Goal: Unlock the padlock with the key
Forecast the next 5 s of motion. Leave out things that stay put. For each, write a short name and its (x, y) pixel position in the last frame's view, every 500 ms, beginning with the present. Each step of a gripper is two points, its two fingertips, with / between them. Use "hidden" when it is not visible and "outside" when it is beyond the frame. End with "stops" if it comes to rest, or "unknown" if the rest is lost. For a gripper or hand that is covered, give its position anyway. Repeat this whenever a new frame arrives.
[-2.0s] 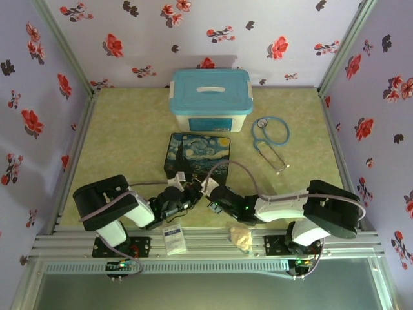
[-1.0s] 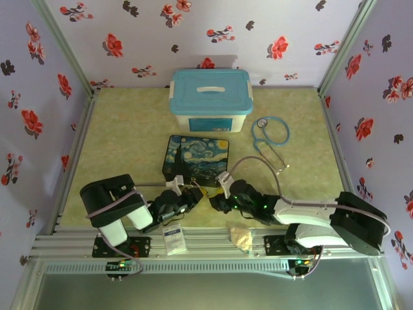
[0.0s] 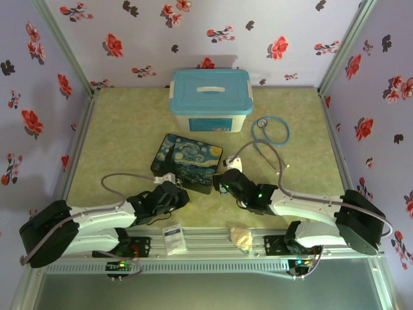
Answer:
Starry Night tin box: (187, 163) (187, 163) (185, 161) (181, 162) (180, 161) (180, 161) (180, 160) (179, 161) (179, 162) stops
robot's left gripper: (186, 196)/(187, 195) (182, 195)/(185, 195) (179, 193)/(183, 193) (173, 194)/(178, 193) (170, 195)/(179, 194) (170, 196)/(179, 194) (174, 192)/(180, 191) (168, 195)/(170, 195) (165, 197)/(167, 197) stops
robot's right gripper: (217, 175)/(227, 173) (215, 177)/(225, 175) (212, 175)/(221, 174) (209, 174)/(218, 172) (208, 173)/(217, 172) (207, 173)/(216, 172) (207, 173)/(216, 173) (207, 174)/(216, 173) (186, 186)/(198, 182) (185, 189)/(202, 183) (182, 195)/(201, 187)

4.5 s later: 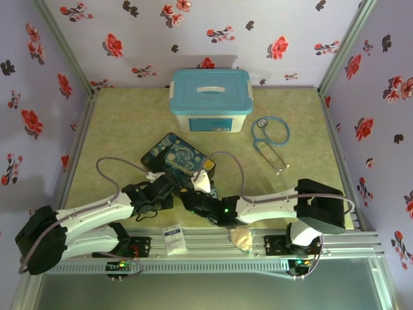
Starry Night tin box: (178, 163) (176, 163) (175, 162) (174, 162) (173, 161) (173, 161) (173, 161) (172, 159) (172, 158) (172, 158) (176, 159)
brass padlock: hidden hidden hidden hidden hidden hidden (167, 191) (167, 189) (166, 187) (167, 187) (175, 188)
robot's left gripper: (165, 199)/(167, 199) (165, 198)/(167, 198) (167, 199)/(169, 199) (163, 197)/(166, 198) (166, 197)/(172, 198) (169, 193)/(178, 194) (143, 173)/(160, 168) (141, 169)/(156, 164) (142, 174)/(158, 168) stops
robot's right gripper: (186, 189)/(202, 183) (182, 195)/(201, 187) (198, 181)/(217, 177) (201, 181)/(219, 176) (200, 182)/(218, 176) (202, 182)/(220, 176) (177, 199)/(194, 190) (167, 197)/(185, 192) (165, 193)/(181, 190) (168, 192)/(177, 190) (174, 192)/(180, 191)

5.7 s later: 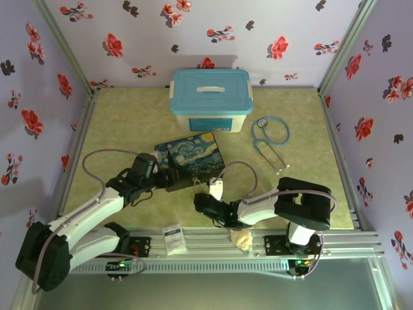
Starry Night tin box: (190, 161) (192, 156) (194, 153) (196, 152) (196, 151) (201, 150) stops
brass padlock: (197, 189) (196, 184) (196, 181) (197, 178) (198, 176) (203, 173) (205, 170) (219, 165) (228, 171) (225, 175) (231, 187)
robot's left gripper: (161, 177)/(175, 174) (159, 167)/(176, 165) (164, 159)/(176, 158) (164, 158)/(176, 156) (163, 158)/(175, 156) (168, 155)/(181, 152) (172, 152)/(180, 150) (168, 151)/(176, 149) (164, 150)/(173, 147) (153, 149)/(168, 146) (172, 164)/(186, 164)
robot's right gripper: (199, 194)/(204, 195) (197, 188)/(202, 189) (195, 184)/(199, 186) (197, 181)/(200, 183) (198, 180)/(201, 182) (201, 176)/(204, 179) (202, 171)/(204, 174) (215, 164)/(217, 167) (225, 170)/(227, 174) (218, 176)/(222, 178) (227, 192)/(232, 193)

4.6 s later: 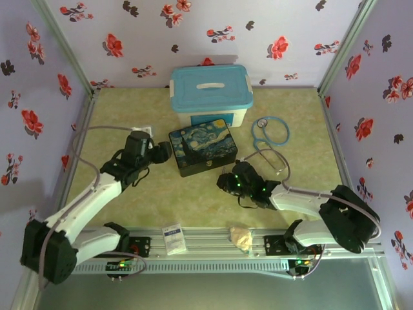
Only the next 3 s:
brass padlock: (224, 176) (233, 189) (237, 194) stops
robot's left gripper: (154, 148)/(168, 146) (177, 168)/(190, 169) (176, 177)/(191, 178) (170, 175)/(188, 175) (121, 158)/(144, 152) (109, 154)/(132, 150) (108, 150)/(130, 145)
robot's right gripper: (219, 181)/(223, 183) (229, 193)/(234, 194) (234, 198)/(242, 198) (234, 195)/(246, 194) (261, 149)/(284, 154) (286, 156)/(308, 163) (283, 145)/(304, 152)

